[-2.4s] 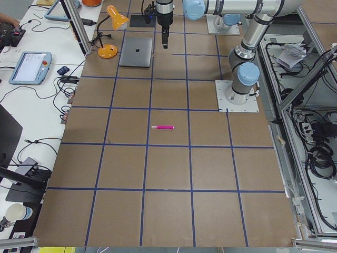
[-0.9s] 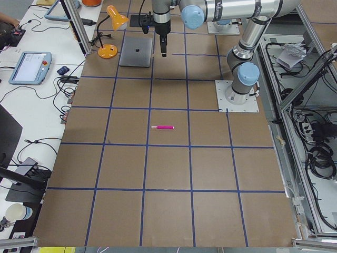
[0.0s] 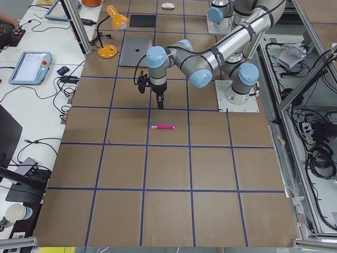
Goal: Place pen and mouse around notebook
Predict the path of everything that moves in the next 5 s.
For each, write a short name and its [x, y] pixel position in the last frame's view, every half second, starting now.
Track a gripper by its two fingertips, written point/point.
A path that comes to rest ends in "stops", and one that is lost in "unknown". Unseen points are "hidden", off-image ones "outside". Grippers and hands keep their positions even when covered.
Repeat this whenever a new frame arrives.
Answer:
pink pen: [163, 127] [163, 127] [163, 127] [163, 127] [163, 127] [161, 124] [156, 115] [152, 106] [150, 88] [154, 72] [159, 57]
white computer mouse: [168, 6] [168, 6] [168, 6] [168, 6] [168, 6] [165, 6] [158, 7] [151, 7] [143, 14] [142, 17] [142, 19]
right gripper: [161, 109]/[161, 103] [160, 118]/[160, 112] [160, 127]/[160, 121] [160, 133]/[160, 127] [160, 132]/[160, 127] [158, 127]/[158, 124] [155, 118]/[154, 115] [151, 108]/[150, 105] [151, 90]/[148, 88] [155, 74]/[152, 72] [160, 58]/[157, 57]
left gripper: outside outside outside [169, 8]/[169, 4] [169, 8]/[169, 4] [166, 8]/[166, 4] [158, 9]/[158, 5] [151, 10]/[151, 6] [143, 16]/[143, 12] [142, 19]/[142, 15] [142, 21]/[142, 16]

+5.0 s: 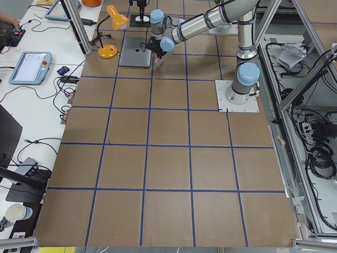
pink pen: [159, 56] [162, 54] [164, 52] stops
right gripper: [161, 57]/[157, 56] [163, 55]/[160, 54] [166, 53]/[162, 52] [166, 51]/[159, 49] [161, 55]/[156, 52] [155, 59]/[152, 56] [153, 61]/[151, 56] [159, 55]/[158, 51] [165, 50]/[164, 45] [167, 47]/[167, 43] [167, 47]/[167, 43]

